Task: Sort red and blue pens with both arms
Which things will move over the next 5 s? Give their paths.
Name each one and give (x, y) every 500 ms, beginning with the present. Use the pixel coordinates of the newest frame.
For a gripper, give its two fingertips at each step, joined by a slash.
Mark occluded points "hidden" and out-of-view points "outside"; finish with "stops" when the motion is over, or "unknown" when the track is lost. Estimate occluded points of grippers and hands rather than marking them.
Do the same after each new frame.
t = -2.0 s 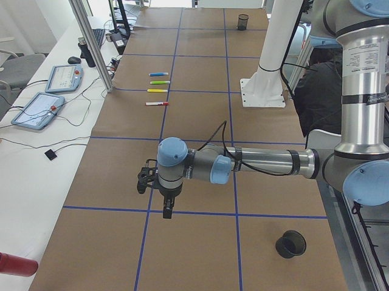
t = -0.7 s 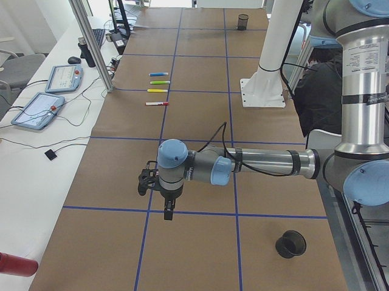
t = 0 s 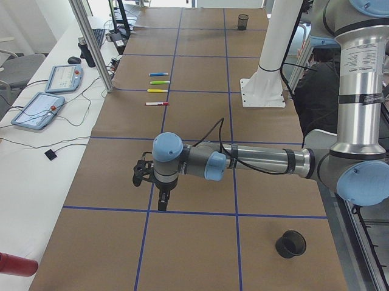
robot's left gripper: (163, 207)/(167, 186) (140, 173)/(149, 155) (134, 130)/(142, 117) (142, 107)/(147, 97) (154, 102)/(156, 92) (157, 103)/(159, 94) (160, 104)/(161, 96) (160, 105)/(161, 99) (160, 106)/(161, 102) (161, 105)/(161, 103) (156, 99)/(156, 98)
robot's right gripper: (188, 6)/(189, 1) (185, 12)/(184, 6) (182, 17)/(181, 12) (176, 24)/(176, 19) (172, 31)/(171, 26) (171, 37)/(171, 31) (170, 40)/(170, 34) stops

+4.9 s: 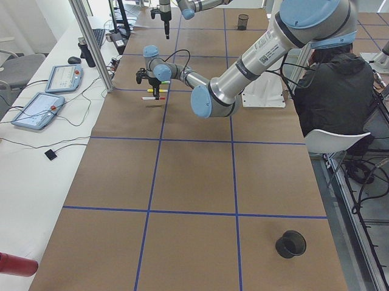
white marker with red cap: (154, 98) (145, 99) (138, 99) (136, 100) (135, 101) (134, 101) (134, 101) (134, 101) (135, 102) (136, 104) (137, 112)
blue marker: hidden hidden hidden hidden hidden hidden hidden hidden hidden (152, 61) (155, 46)
robot's left gripper: (157, 100)/(157, 98) (150, 98)/(150, 96) (142, 101)/(142, 99) (140, 103)/(140, 101) (139, 103)/(139, 101) (139, 102)/(139, 101) (139, 103)/(139, 101) (139, 103)/(139, 101) (139, 103)/(139, 101) (140, 106)/(141, 104) (142, 115)/(142, 113)
robot's right gripper: (168, 40)/(168, 35) (167, 48)/(168, 42) (162, 61)/(163, 54) (162, 69)/(162, 63) (162, 72)/(162, 66) (164, 75)/(163, 69) (165, 76)/(164, 72) (165, 76)/(165, 73) (163, 74)/(163, 73) (157, 62)/(157, 60) (162, 47)/(162, 45)

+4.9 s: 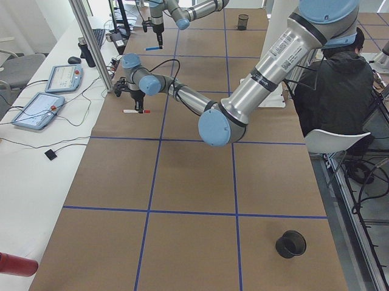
white marker with red cap: (137, 112) (137, 114) (138, 117) (147, 129) (156, 141) (164, 148) (169, 145) (173, 143) (173, 140) (173, 139) (173, 137)
blue marker: (154, 49) (159, 35) (165, 21) (180, 14) (195, 7) (210, 3) (225, 3) (236, 3) (240, 3) (242, 5) (243, 8)
robot's left gripper: (141, 113)/(142, 111) (142, 114)/(143, 112) (142, 121)/(143, 119) (146, 142)/(147, 140) (157, 152)/(158, 150) (171, 150)/(172, 148) (176, 148)/(177, 146) (178, 145)/(179, 143) (178, 143)/(179, 141) (178, 141)/(179, 139) (177, 139)/(178, 137)
robot's right gripper: (161, 49)/(161, 48) (167, 34)/(166, 33) (172, 21)/(171, 20) (181, 13)/(180, 12) (197, 5)/(197, 4) (219, 3)/(218, 2) (233, 3)/(233, 3) (242, 2)/(242, 2) (246, 1)/(246, 1) (247, 4)/(247, 4) (247, 6)/(248, 6)

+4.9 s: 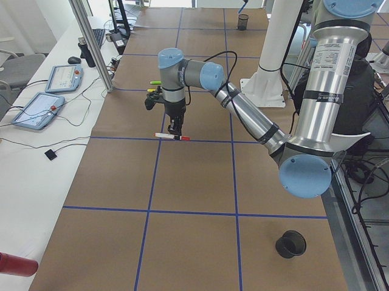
white marker with red cap: (173, 137) (173, 136) (173, 135) (173, 133) (176, 138) (179, 142) (196, 161) (225, 192) (255, 211) (285, 224) (295, 230)
blue marker: (243, 7) (243, 12) (243, 16) (243, 21) stops
robot's left gripper: (177, 139)/(178, 137) (177, 139)/(178, 136) (177, 138)/(178, 135) (177, 137)/(178, 134) (178, 136)/(179, 134) (182, 140)/(182, 138) (197, 162)/(197, 159) (229, 194)/(229, 191) (270, 217)/(267, 213) (302, 218)/(299, 215) (312, 217)/(308, 215)
robot's right gripper: (247, 6)/(248, 6) (248, 6)/(249, 6) (250, 7)/(251, 7) (250, 8)/(252, 7) (245, 7)/(249, 5) (231, 5)/(234, 1) (214, 1)/outside (201, 1)/outside (191, 4)/outside (186, 5)/(189, 1) (185, 6)/(188, 2)

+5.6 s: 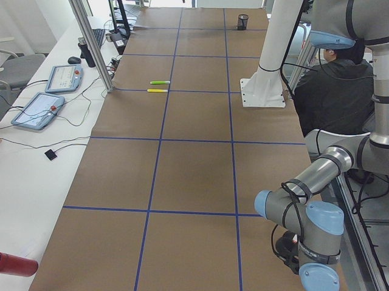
white marker with red cap: (297, 232) (299, 230) (301, 228) hidden hidden hidden hidden hidden hidden (293, 240) (293, 240)
robot's left gripper: (308, 221)/(304, 218) (305, 222)/(301, 220) (305, 223)/(301, 221) (302, 223)/(298, 221) (308, 228)/(288, 220) (299, 233)/(275, 221) (282, 229)/(259, 212) (257, 237)/(239, 212) (219, 238)/(208, 210) (176, 208)/(174, 185) (158, 189)/(162, 170)

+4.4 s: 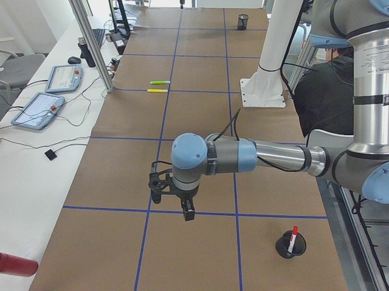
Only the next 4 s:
robot's left gripper: (188, 217)/(183, 193) (158, 192)/(162, 171) (159, 188)/(162, 168) (163, 195)/(165, 174) (166, 200)/(168, 178) stops
robot's right gripper: (183, 11)/(184, 7) (183, 13)/(185, 9) (185, 14)/(188, 9) (186, 14)/(189, 10) (191, 11)/(195, 7) stops

